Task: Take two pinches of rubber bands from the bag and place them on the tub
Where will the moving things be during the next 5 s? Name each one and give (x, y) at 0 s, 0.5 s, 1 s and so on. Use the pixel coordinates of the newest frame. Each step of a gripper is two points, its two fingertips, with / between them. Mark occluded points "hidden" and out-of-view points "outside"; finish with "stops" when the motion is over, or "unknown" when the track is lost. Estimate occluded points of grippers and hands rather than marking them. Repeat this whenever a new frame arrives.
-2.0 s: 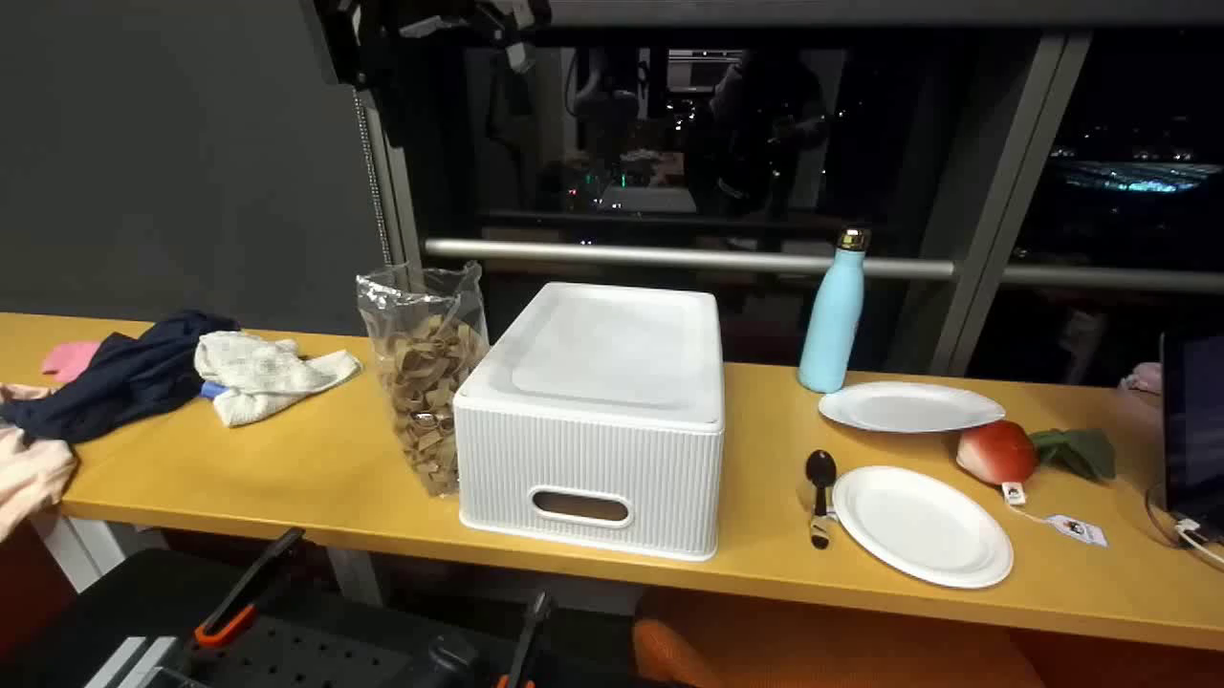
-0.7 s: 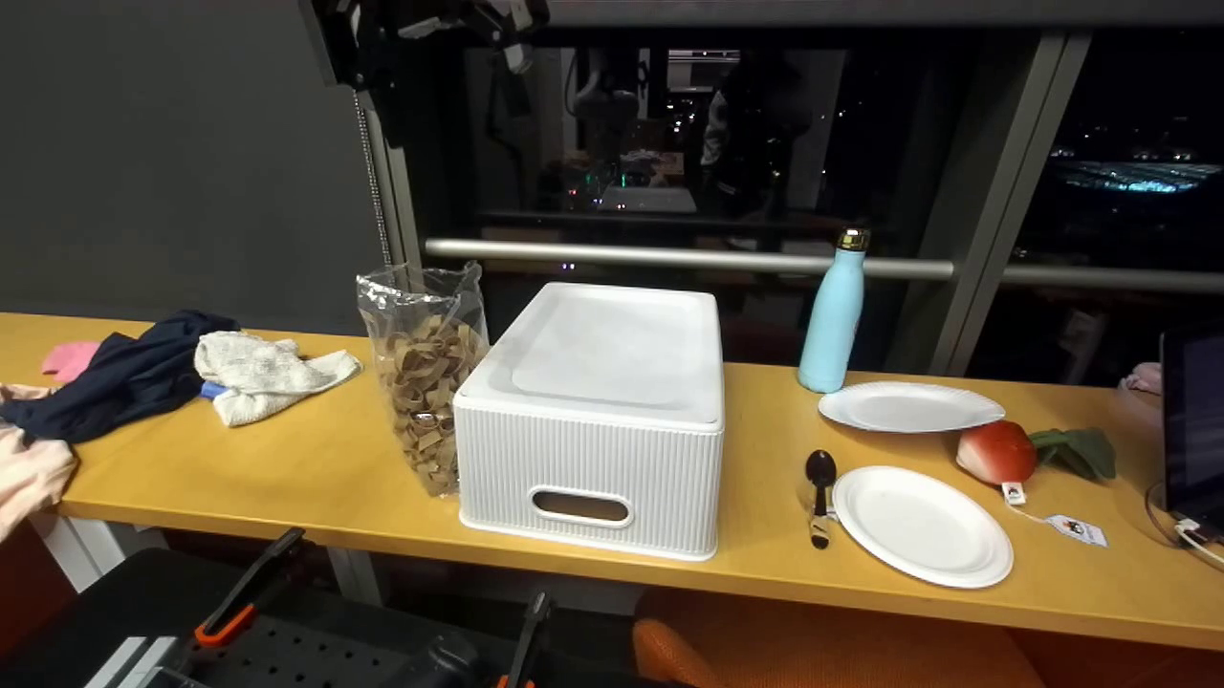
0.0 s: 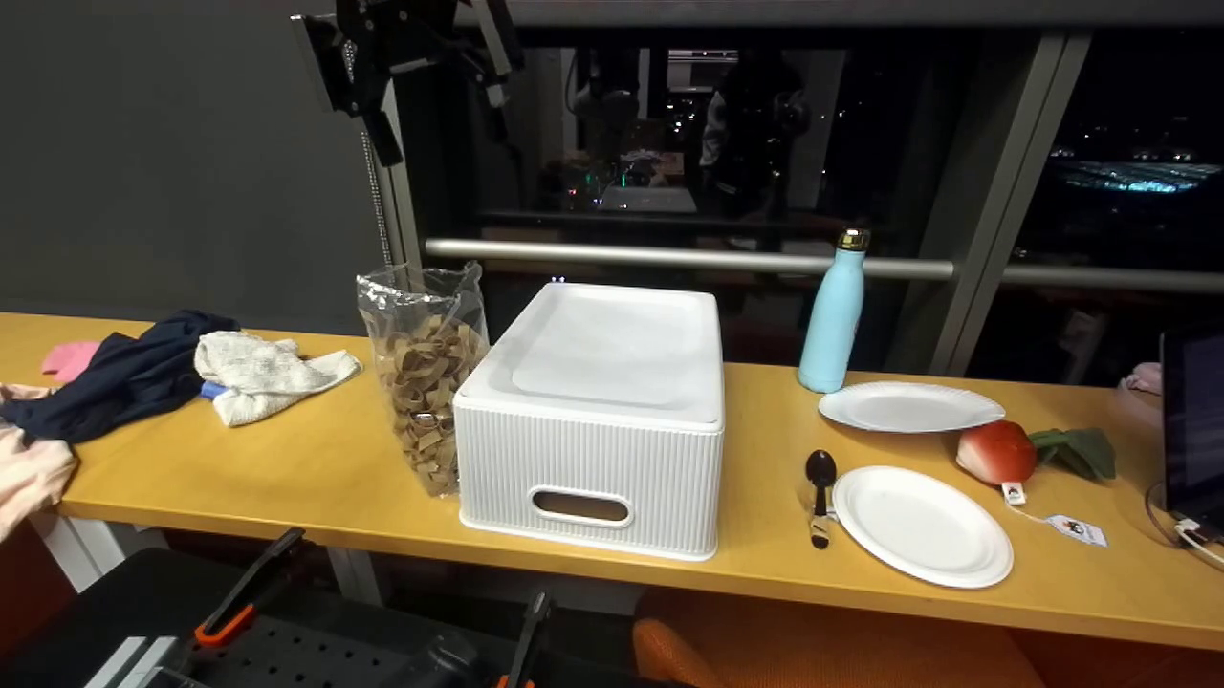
gripper: (505, 142)/(404, 163) (501, 187)/(452, 196) (467, 207)/(466, 207) (450, 224)/(449, 224) (388, 246)/(387, 246) (409, 277)/(408, 277) (418, 302)/(418, 302) (419, 330)/(418, 330) (436, 328)/(402, 326) (455, 332)/(390, 327) (456, 350)/(391, 344)

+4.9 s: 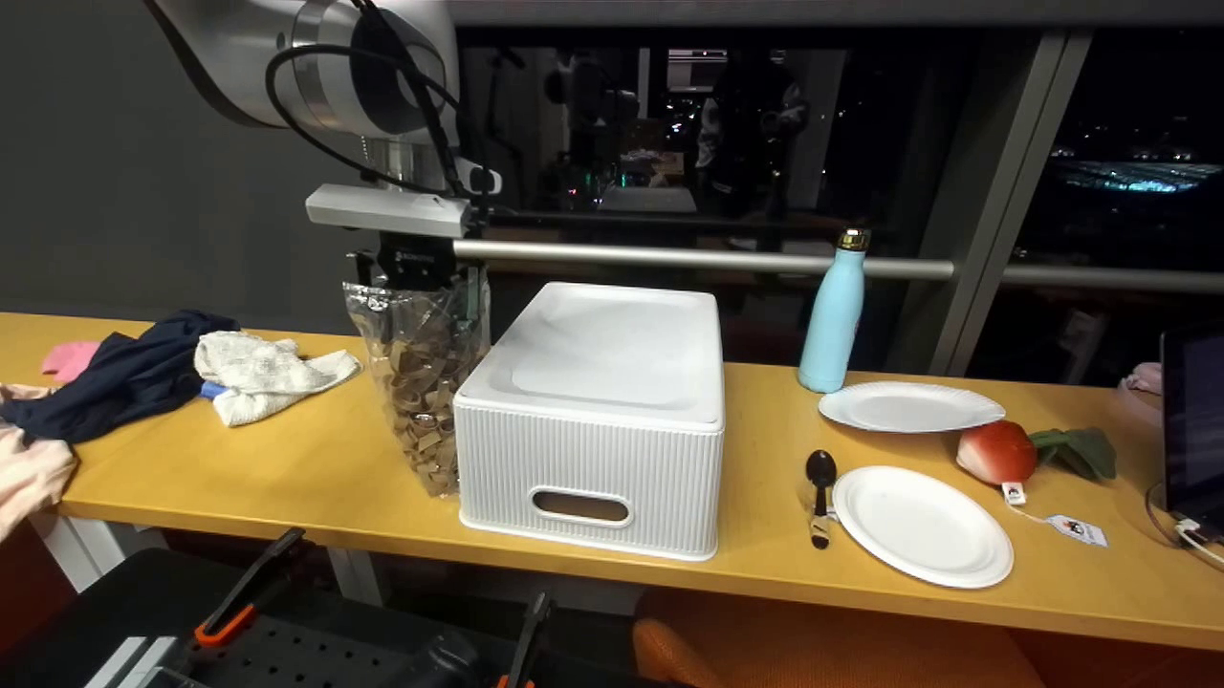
bunch of tan rubber bands: (432, 354) (432, 354) (434, 356) (429, 343) (421, 320) (420, 299) (446, 282) (484, 268) (568, 258) (636, 270) (653, 295)
single tan rubber band: hidden hidden hidden hidden hidden (410, 325) (425, 324) (433, 347) (419, 466) (413, 514) (413, 514)
gripper: (455, 348)/(391, 343) (468, 365)/(398, 358) (463, 366)/(423, 363) (447, 359)/(443, 359) (433, 329)/(429, 329) (419, 288)/(414, 288) (459, 281)/(455, 281) (495, 265)/(491, 266) (581, 241)/(577, 242) (657, 268)/(652, 269) (666, 287)/(662, 288)

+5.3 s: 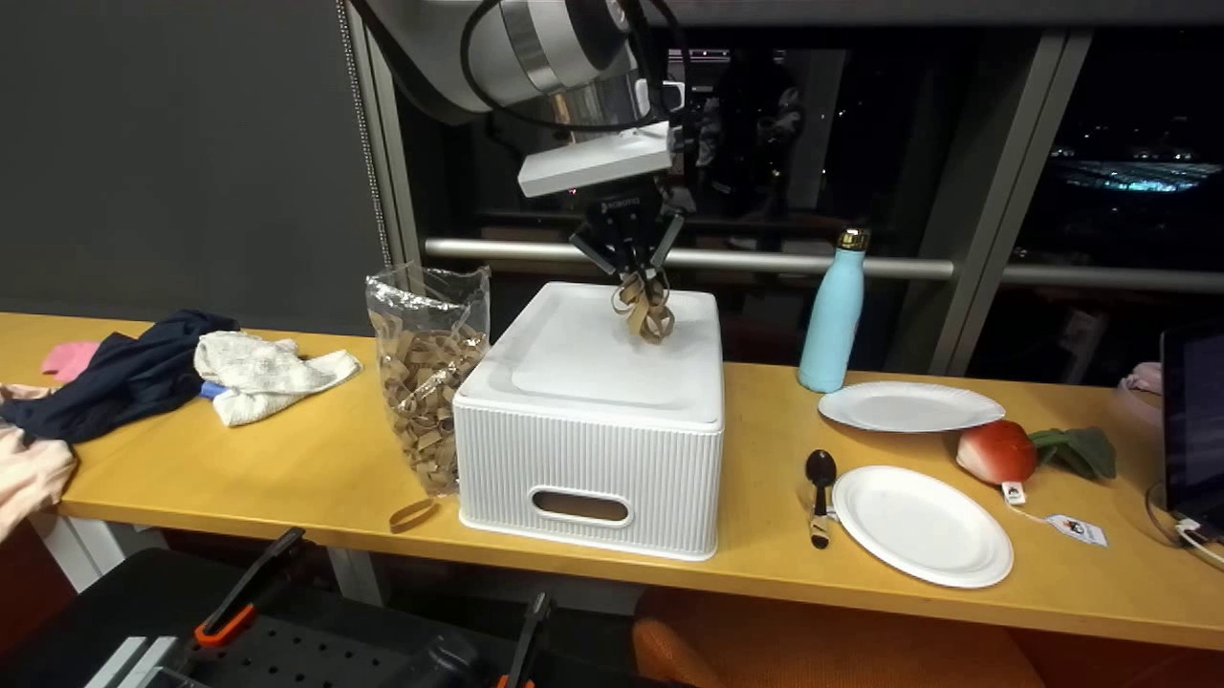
bunch of tan rubber bands: (645, 308) (641, 317) (637, 326) stops
gripper: (650, 297)/(647, 298) (636, 305)/(632, 306) (650, 302)/(610, 305) (664, 289)/(594, 295) (659, 274)/(588, 280) (611, 248)/(539, 254) (550, 216)/(514, 220) (503, 225)/(503, 225) (450, 235)/(449, 235) (435, 260)/(434, 260) (450, 291)/(449, 291)

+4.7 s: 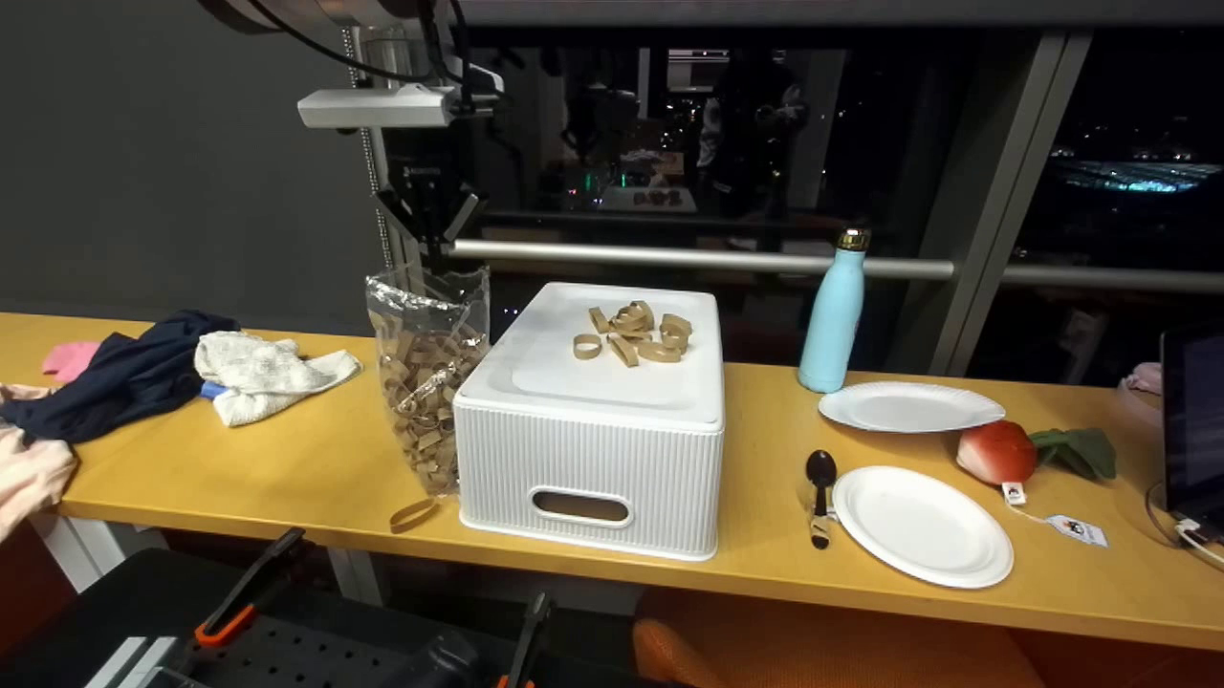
bunch of tan rubber bands: (434, 378) (434, 378) (434, 378) (434, 378) (434, 378) (434, 378) (434, 378) (434, 378) (434, 378) (435, 367) (435, 353)
gripper: (444, 273)/(444, 273) (448, 300)/(447, 300) (432, 325)/(431, 325) (409, 343)/(408, 343) (452, 360)/(452, 360) (456, 351)/(436, 351) (465, 362)/(437, 362) (479, 371)/(428, 369) (469, 378)/(440, 377) (457, 372)/(454, 372) (450, 339)/(446, 339)

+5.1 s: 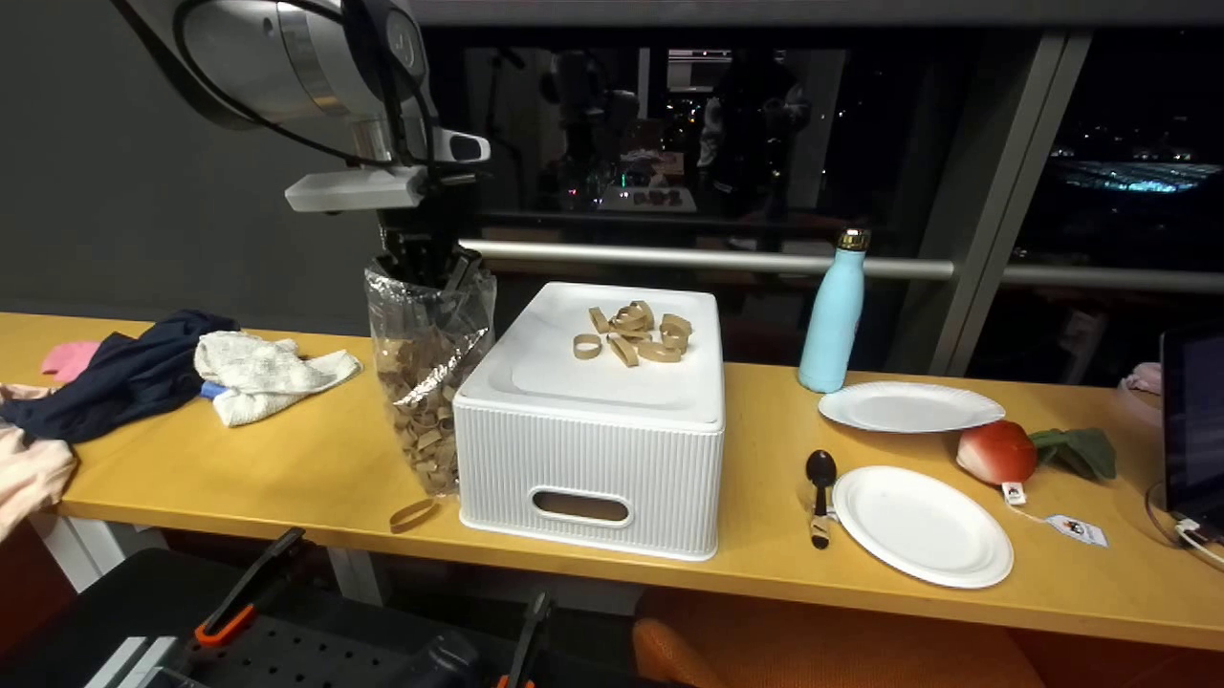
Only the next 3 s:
bunch of tan rubber bands: (434, 344) (440, 300) (505, 271) (603, 276) (641, 289) (627, 316) (616, 334)
single tan rubber band: (421, 355) (424, 316) (480, 290) (562, 367) stops
gripper: (447, 331)/(443, 331) (448, 286)/(444, 286) (521, 255)/(517, 256) (618, 265)/(614, 266) (652, 274)/(648, 274) (637, 303)/(634, 303) (644, 312)/(608, 313)

